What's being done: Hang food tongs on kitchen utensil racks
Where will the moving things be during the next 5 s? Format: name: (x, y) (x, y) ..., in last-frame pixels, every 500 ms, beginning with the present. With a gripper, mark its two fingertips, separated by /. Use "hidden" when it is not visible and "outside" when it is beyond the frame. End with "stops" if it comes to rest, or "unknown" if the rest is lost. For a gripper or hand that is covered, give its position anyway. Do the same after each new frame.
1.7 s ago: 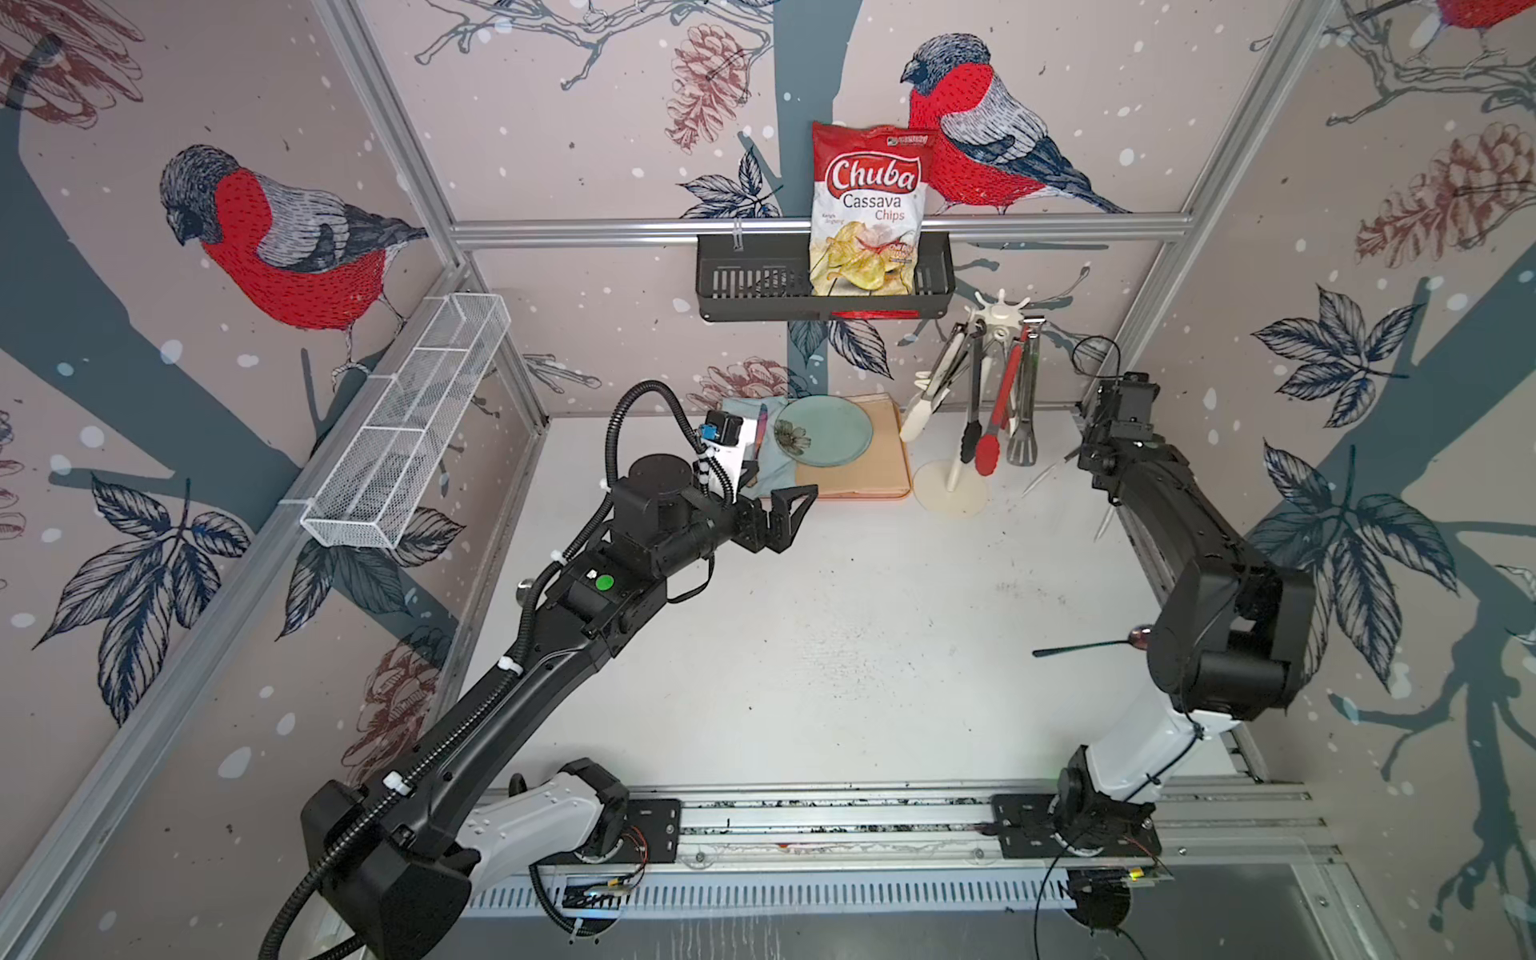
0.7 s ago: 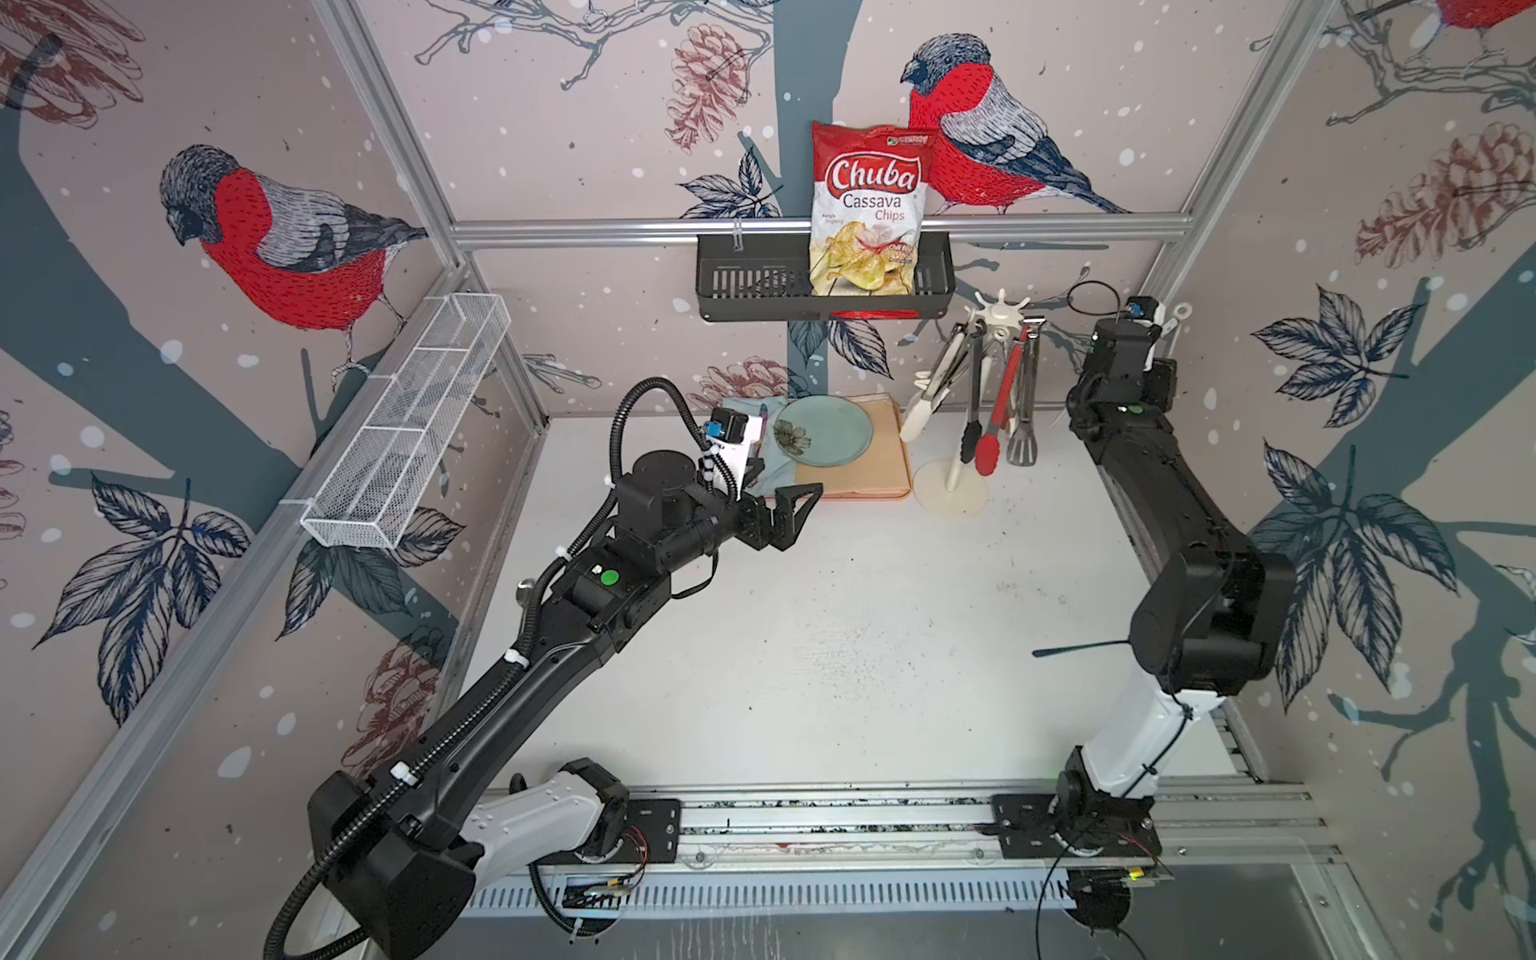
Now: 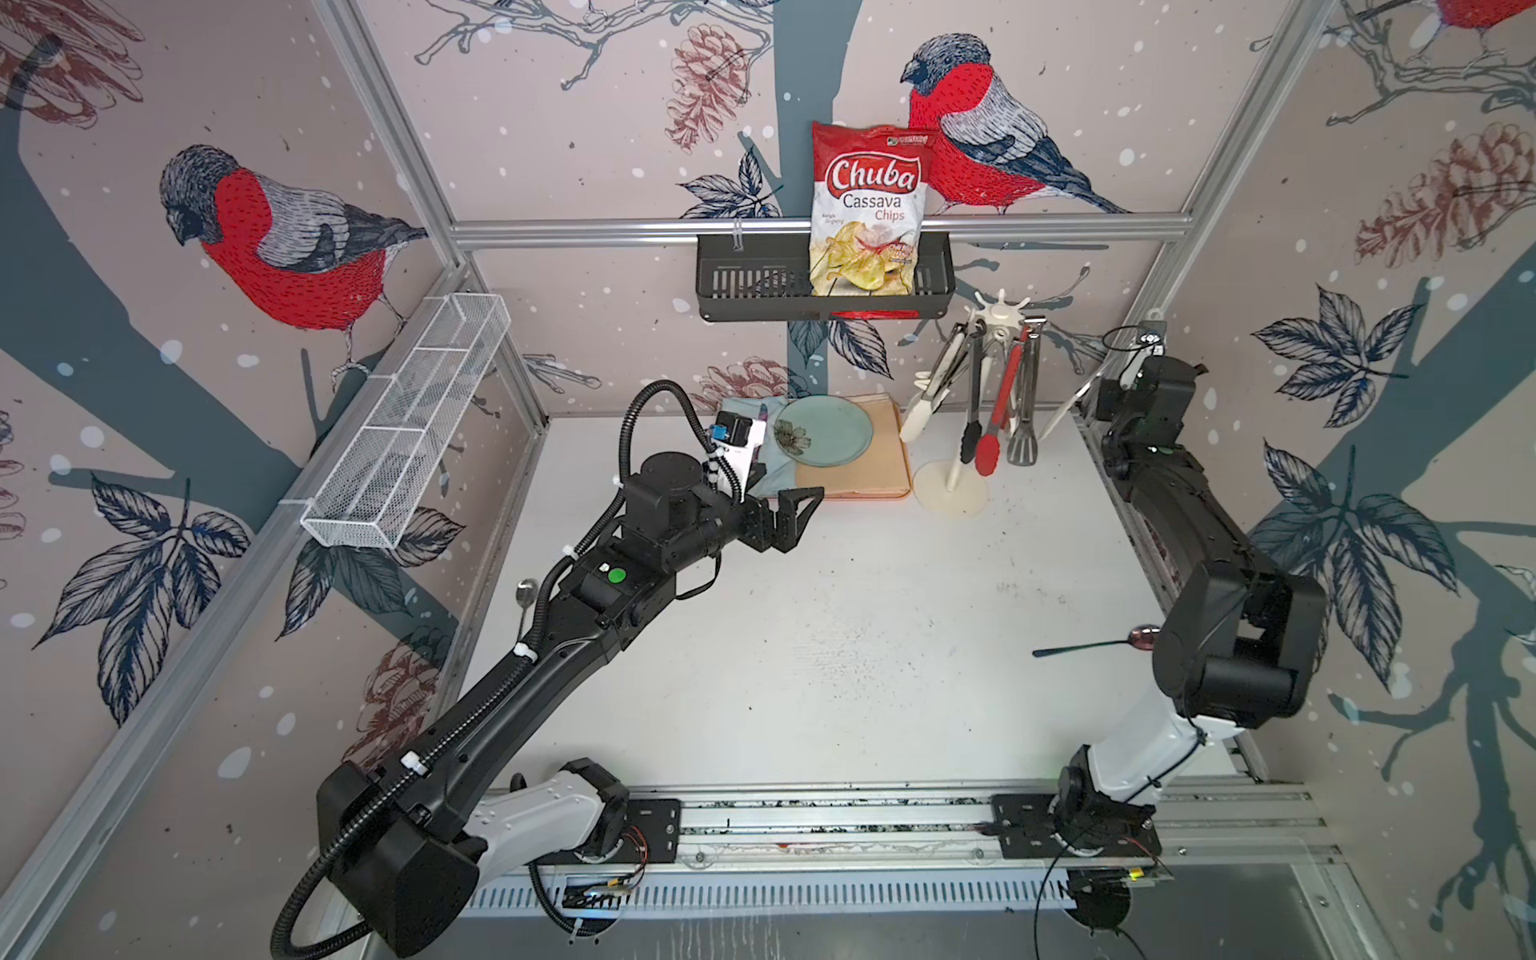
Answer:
steel tongs with white tips: (1106, 396) (1103, 390) (1099, 384) (1073, 372) (1058, 362) (1044, 366) (1042, 359) (1048, 353) (1071, 358) (1093, 385) (1095, 421)
robot's left gripper: (767, 468)/(821, 492) (773, 470)/(825, 492) (787, 474)/(838, 493) (792, 475)/(841, 494) (799, 473)/(848, 491) (808, 471)/(857, 489) (811, 473)/(859, 490) (818, 475)/(866, 493) (841, 421)/(893, 438) (896, 324)/(954, 340) (928, 336)/(984, 355)
robot's right gripper: (1138, 372)/(1144, 372) (1129, 378)/(1135, 378) (1114, 364)/(1119, 362) (1083, 349)/(1087, 346) (1067, 340)/(1070, 337) (1046, 342)/(1049, 338) (1040, 335)/(1043, 330) (1061, 326)/(1065, 323) (1087, 333)/(1092, 330) (1111, 368)/(1116, 366) (1113, 392)/(1119, 391)

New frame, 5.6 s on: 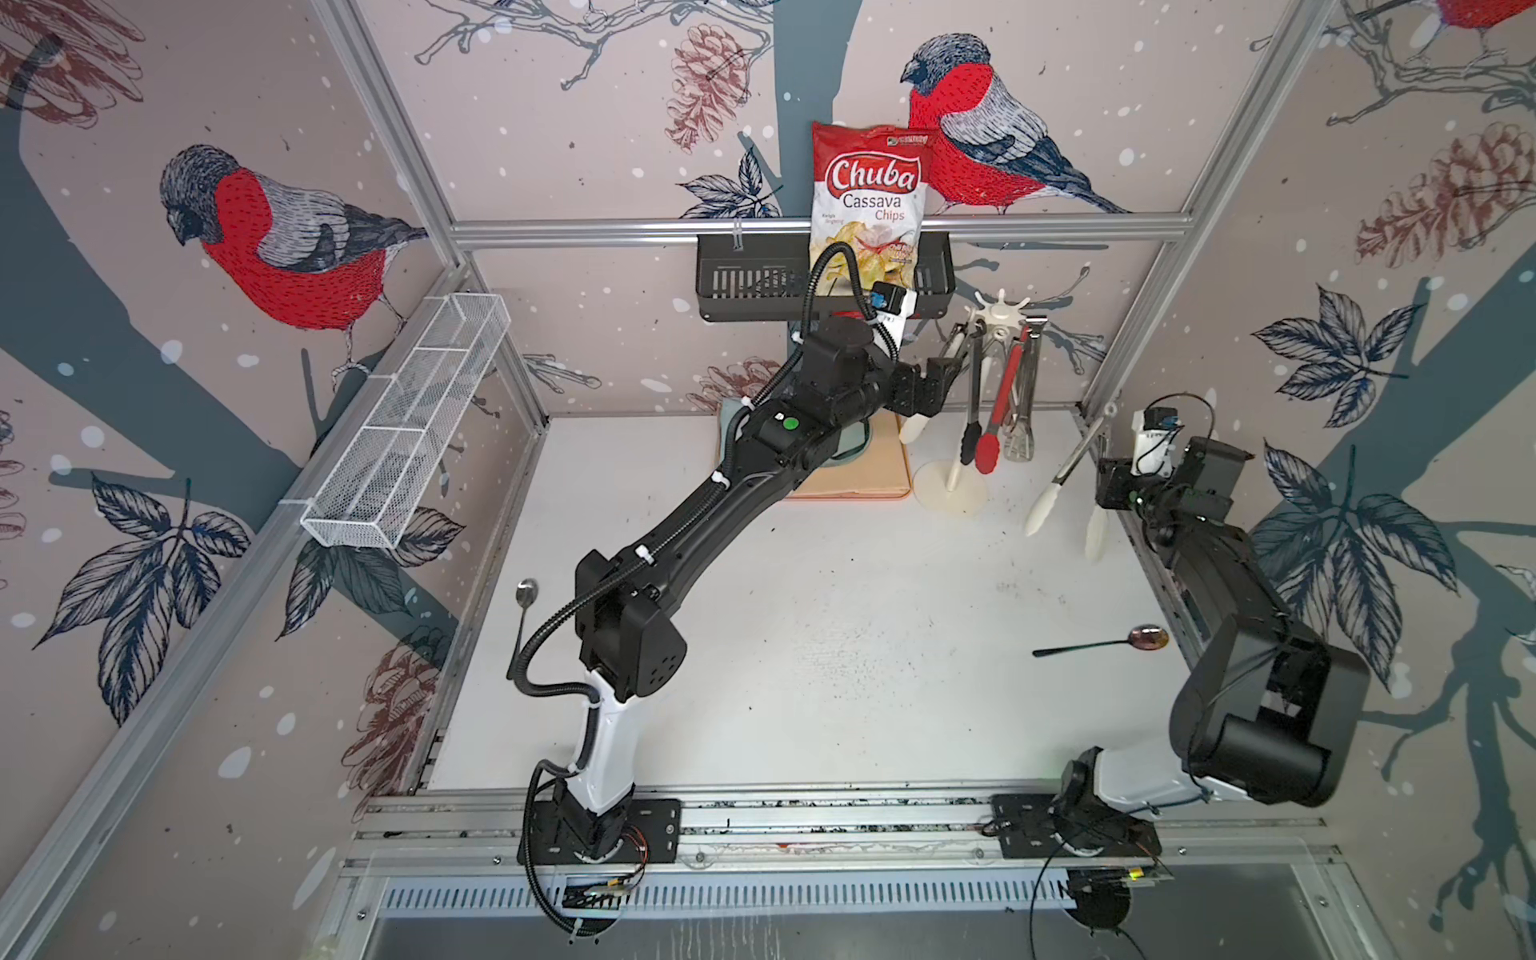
steel tongs with white tips: (1082, 482) (1056, 545) (1043, 550) stops
robot's left gripper: (900, 347)/(958, 364) (858, 367)/(919, 387) (798, 395)/(860, 412) (759, 398)/(823, 412) (752, 417)/(814, 431) (741, 433)/(803, 447) (734, 437)/(797, 451) stops
robot's right gripper: (1100, 463)/(1105, 463) (1076, 535)/(1080, 537) (1060, 533)/(1083, 543) (1089, 450)/(1113, 463) (1034, 354)/(1059, 361) (982, 312)/(997, 319) (1005, 313)/(1015, 323) (1042, 312)/(1051, 325) (1027, 322)/(1037, 337) (1024, 316)/(1032, 329) (1018, 322)/(1022, 328)

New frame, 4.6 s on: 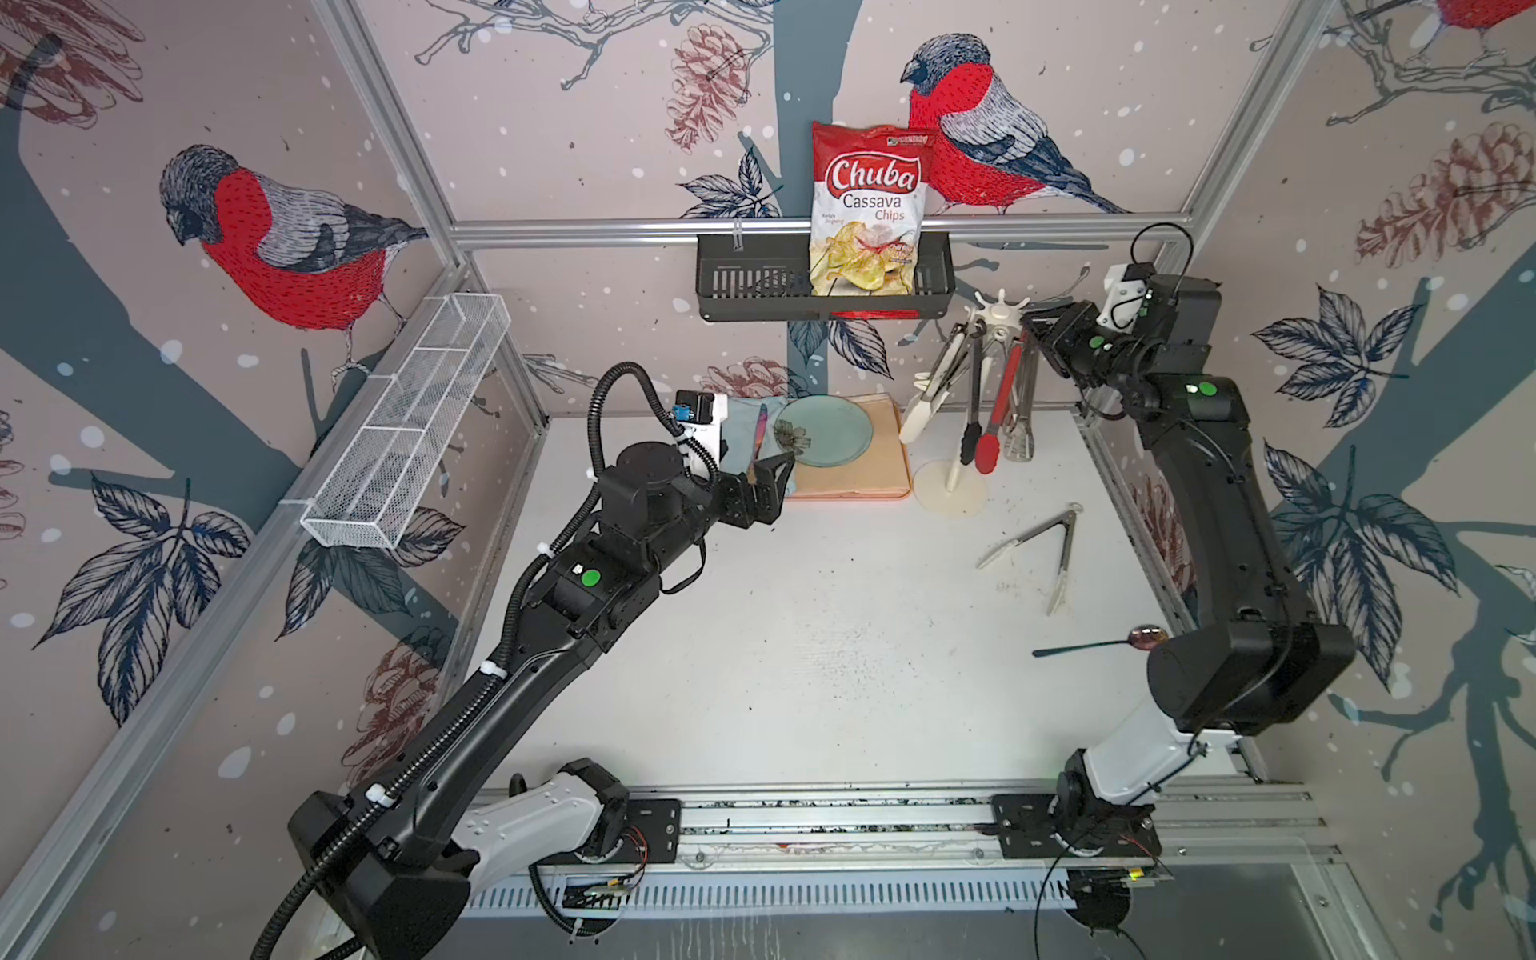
robot's left gripper: (728, 444)/(790, 457) (725, 446)/(788, 459) (723, 449)/(786, 462) (724, 451)/(786, 464) (732, 456)/(793, 470) (739, 458)/(799, 471) (741, 457)/(801, 470) (762, 435)/(820, 449) (769, 432)/(826, 449) (776, 435)/(832, 454) (828, 370)/(883, 387)
robot's right gripper: (1023, 316)/(1031, 327) (1016, 323)/(1019, 328) (1017, 327)/(1018, 328) (1024, 329)/(1025, 330) (1040, 332)/(1040, 333) (1044, 322)/(1044, 323) (1055, 315)/(1057, 337) (1070, 325)/(1087, 352) (1016, 506)/(1042, 512) (994, 526)/(1015, 525) (1000, 503)/(1028, 499)

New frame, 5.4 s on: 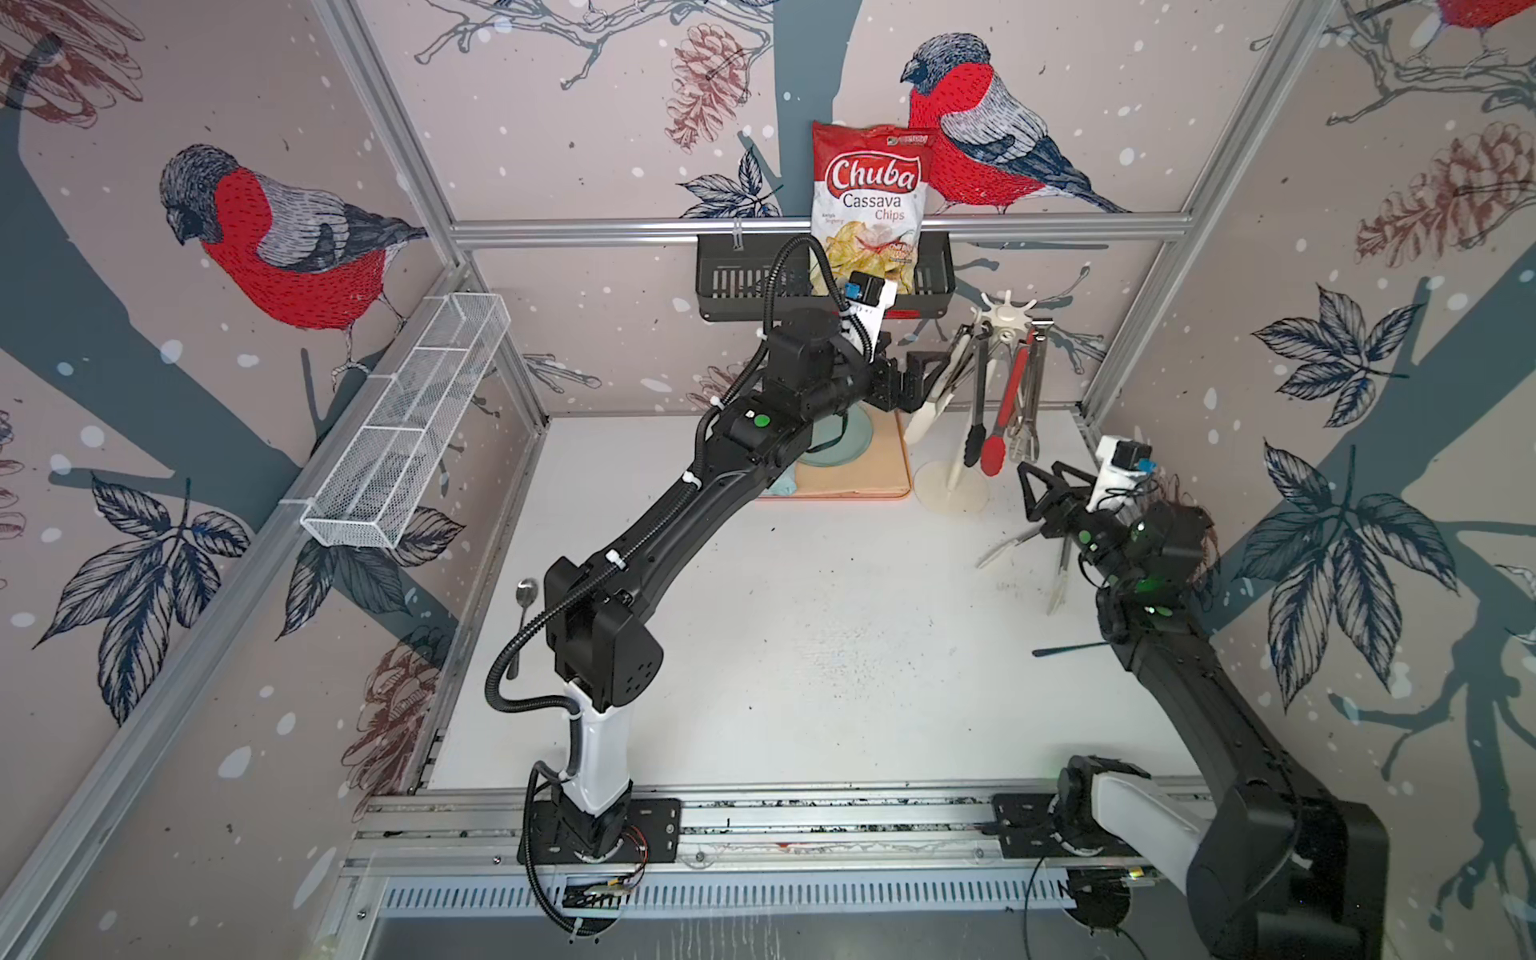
robot's left gripper: (893, 337)/(948, 358) (924, 332)/(977, 350) (925, 331)/(978, 350) (920, 335)/(973, 354) (909, 347)/(963, 368) (902, 356)/(955, 377) (897, 356)/(951, 377) stops
robot's right gripper: (1023, 466)/(1054, 465) (1074, 357)/(1094, 369) (1070, 289)/(1092, 299) (1056, 265)/(1065, 275) (1040, 275)/(1043, 284) (1028, 282)/(1031, 292) stops

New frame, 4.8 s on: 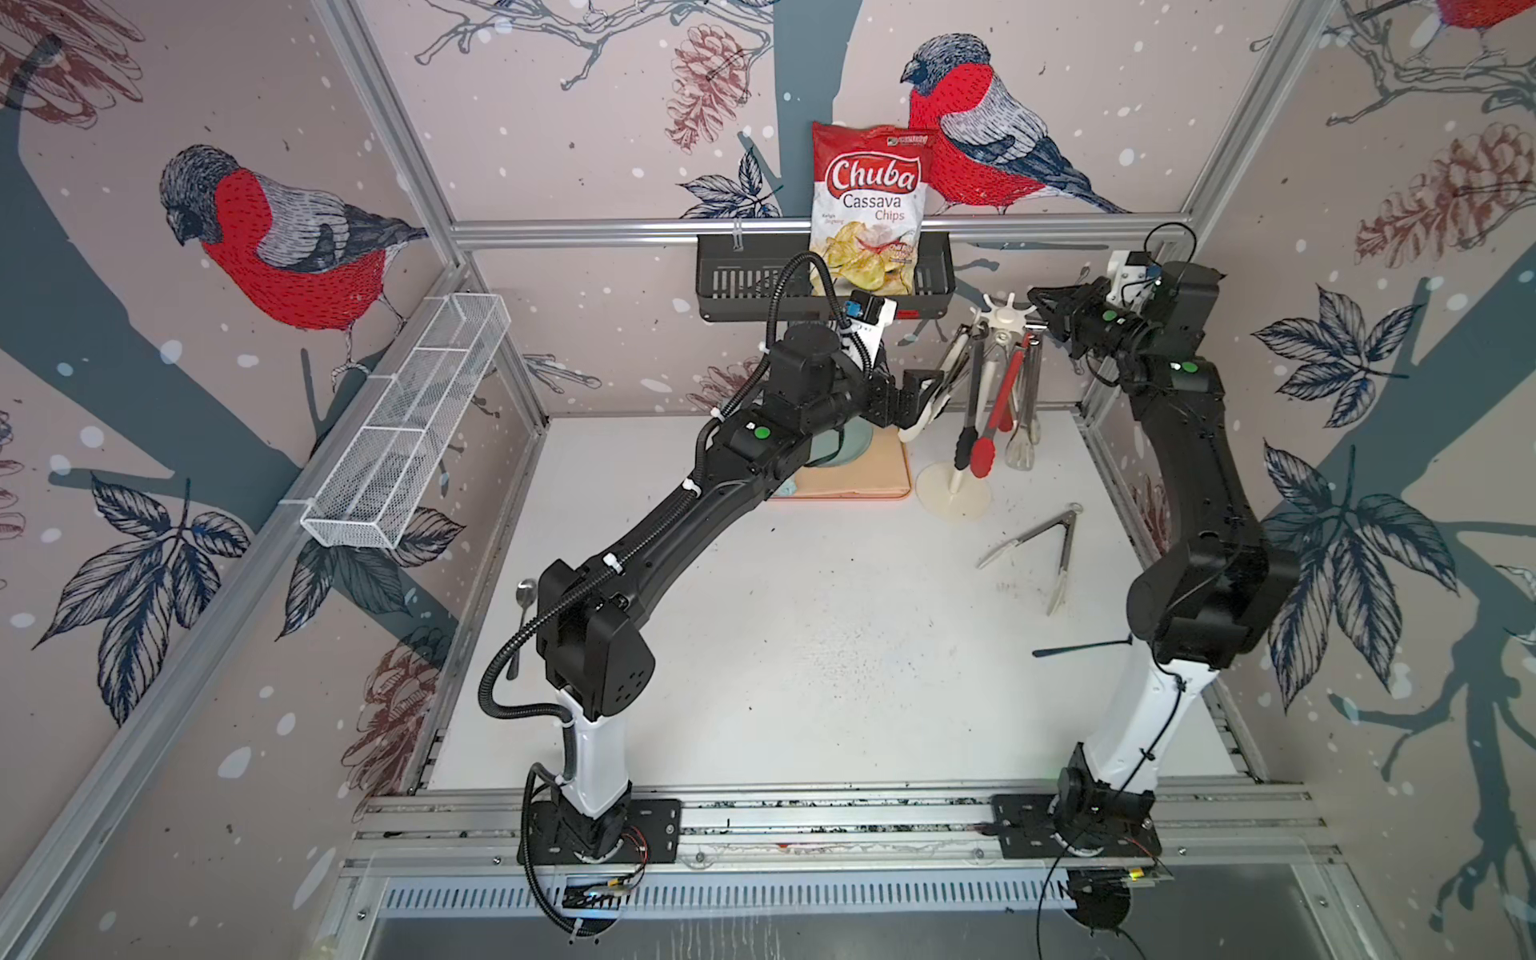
steel tongs with white tips: (1042, 550) (1042, 550) (1042, 550) (1042, 550) (1042, 550) (1042, 550) (1042, 550) (1042, 550) (1042, 547) (1063, 533) (1110, 504)
robot's left gripper: (887, 354)/(941, 376) (881, 357)/(935, 380) (876, 358)/(931, 382) (874, 357)/(929, 382) (838, 341)/(896, 365) (801, 367)/(859, 391) (780, 393)/(838, 414) (773, 397)/(831, 417) (767, 401)/(826, 419) stops
robot's right gripper: (1030, 291)/(1030, 292) (1044, 300)/(1044, 302) (1055, 303)/(1055, 307) (1082, 281)/(1081, 310) (1093, 420)/(1106, 450) (1061, 548)/(1080, 572) (1063, 546)/(1080, 561) (1060, 540)/(1072, 548) (1065, 546)/(1070, 548) (1090, 520)/(1096, 522) (1128, 496)/(1135, 495)

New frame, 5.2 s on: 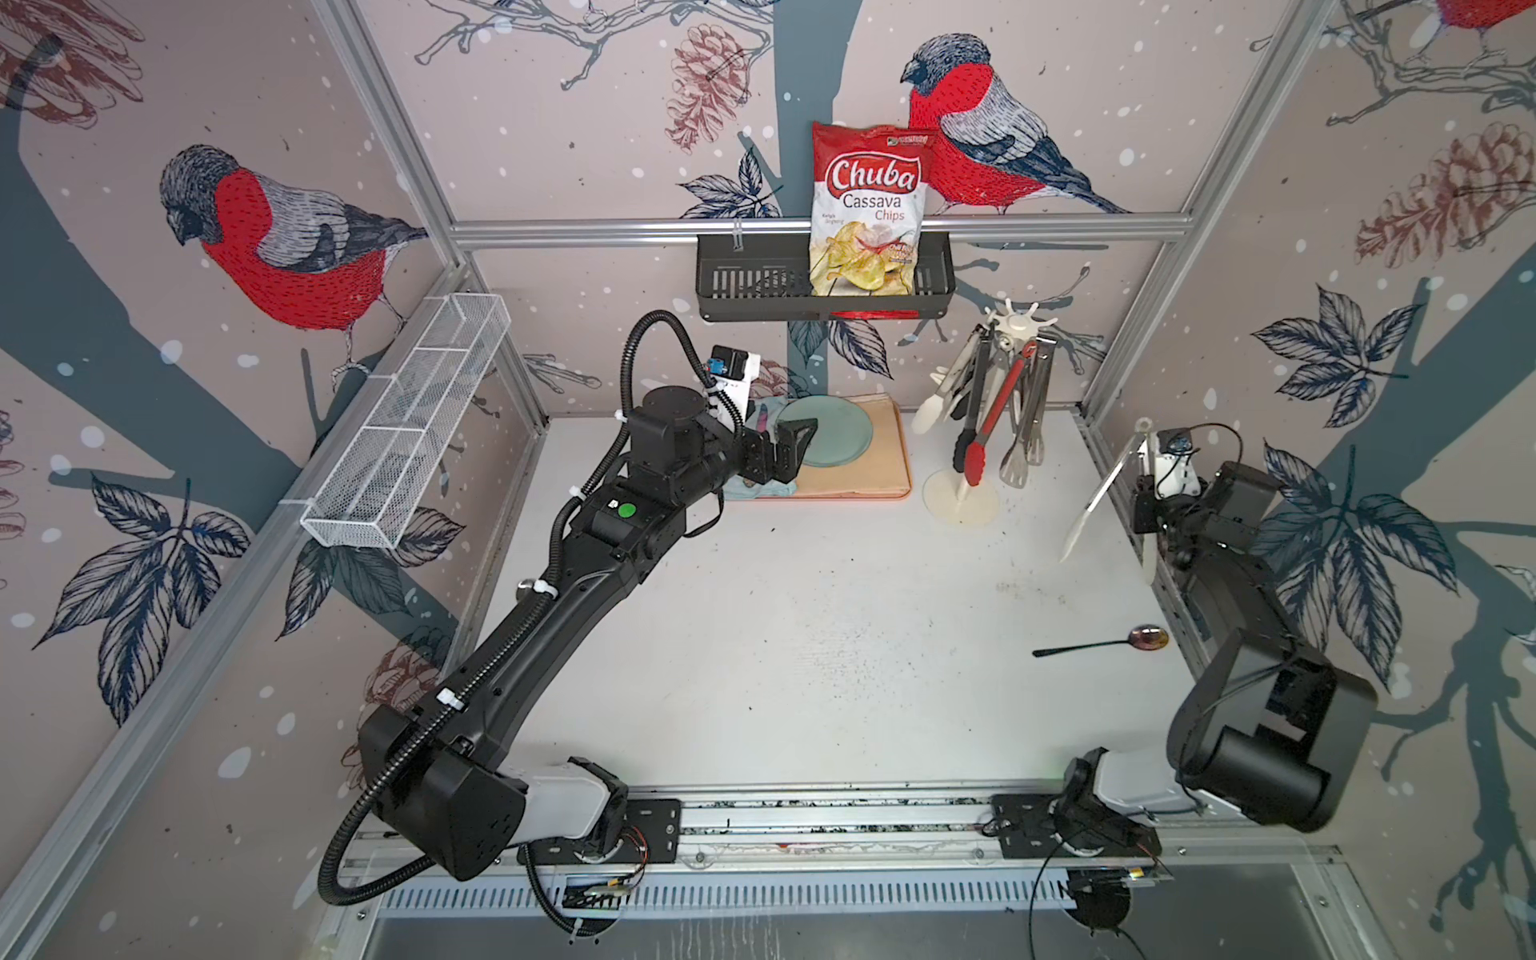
steel tongs with white tips: (1126, 494) (1108, 457) (1091, 420) (1081, 395) (1058, 396) (1051, 396) (1042, 397) (1042, 390) (1039, 385) stops
robot's left gripper: (757, 405)/(814, 424) (764, 415)/(820, 433) (768, 418)/(823, 438) (773, 423)/(826, 443) (775, 429)/(828, 447) (782, 433)/(835, 451) (785, 436)/(838, 456) stops
robot's right gripper: (1137, 480)/(1144, 479) (1108, 440)/(1114, 438) (1100, 401)/(1105, 398) (1089, 369)/(1093, 365) (1064, 366)/(1067, 361) (1062, 369)/(1065, 363) (1044, 375)/(1047, 369) (1050, 360)/(1053, 354) (1054, 351)/(1057, 345) (1045, 346)/(1048, 340) (1039, 344)/(1042, 339)

